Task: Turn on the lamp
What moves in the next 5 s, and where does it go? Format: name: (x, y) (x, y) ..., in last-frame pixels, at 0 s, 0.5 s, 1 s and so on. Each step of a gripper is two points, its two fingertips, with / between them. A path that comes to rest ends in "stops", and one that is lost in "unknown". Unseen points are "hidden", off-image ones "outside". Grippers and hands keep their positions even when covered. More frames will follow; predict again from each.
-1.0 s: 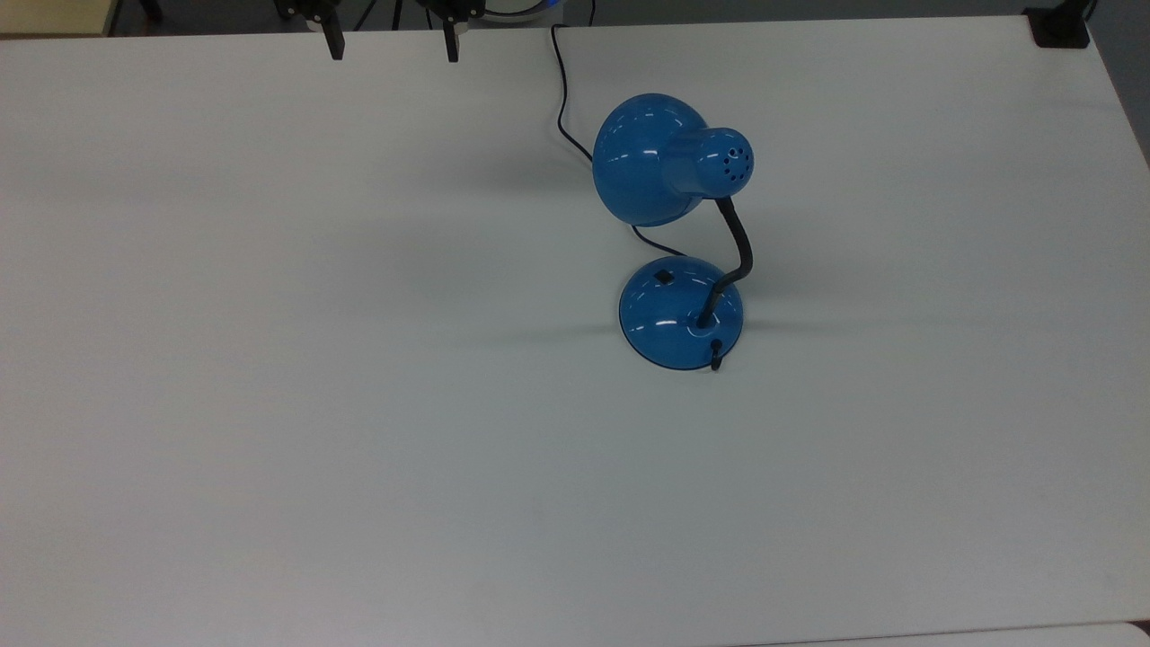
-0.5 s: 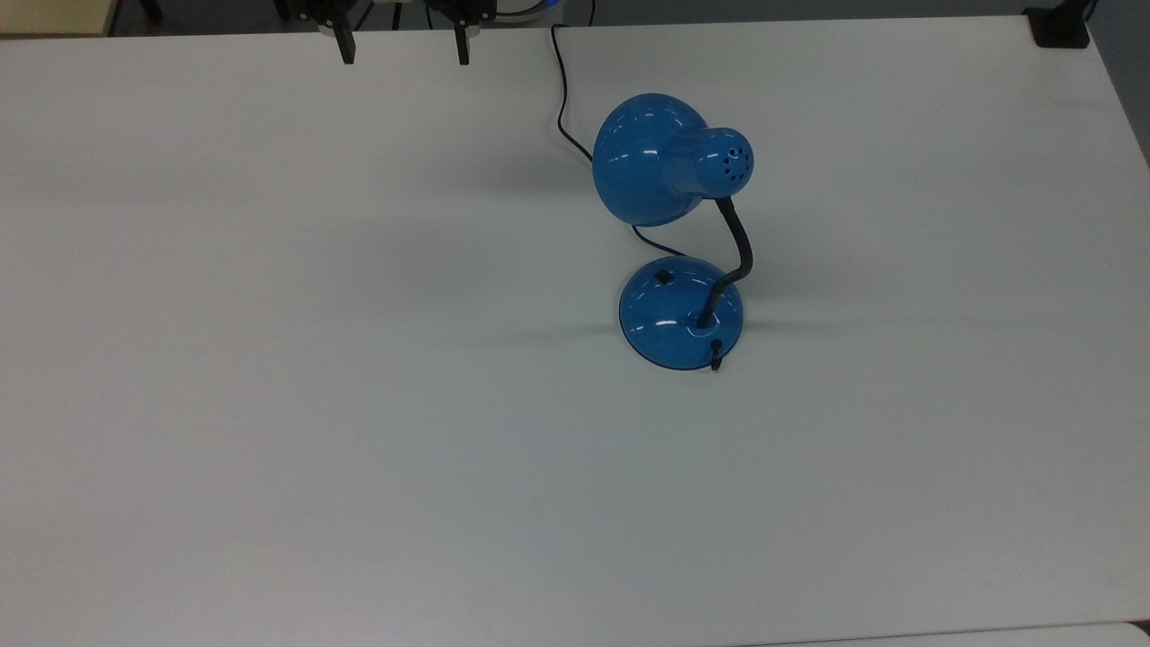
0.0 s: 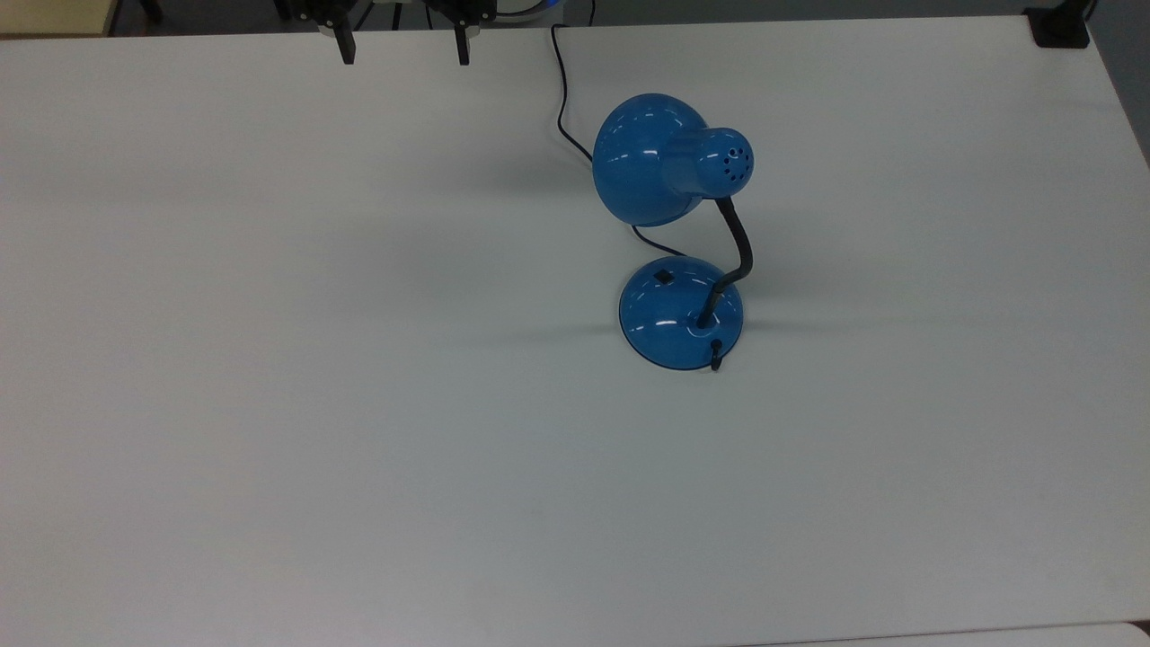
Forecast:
gripper: (355, 56)/(457, 60) (376, 66)/(472, 46) (403, 81)/(476, 54) (477, 116)/(479, 115) (546, 185)/(546, 185) (601, 219)/(602, 219) (633, 252)/(634, 252) (653, 263)/(654, 263) (662, 281)/(663, 281) stops

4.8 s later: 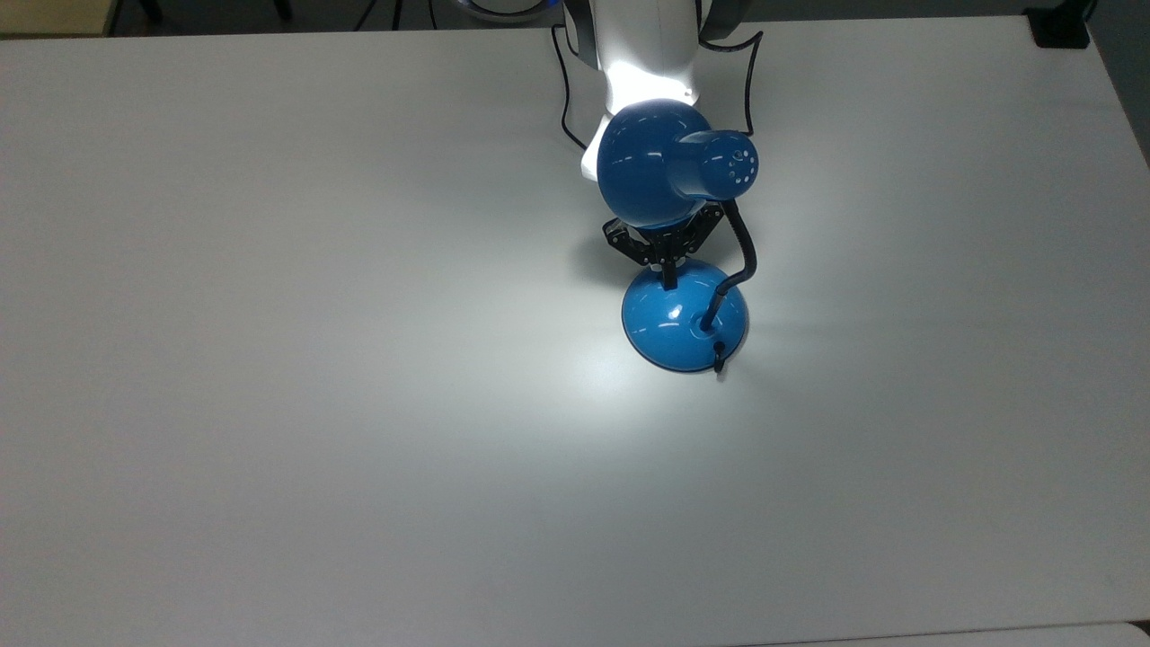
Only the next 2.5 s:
gripper: (668, 285)/(668, 285) (657, 269)/(672, 266) (605, 204)/(673, 192) (519, 133)/(600, 127) (410, 60)/(505, 63) (335, 73)/(432, 81)

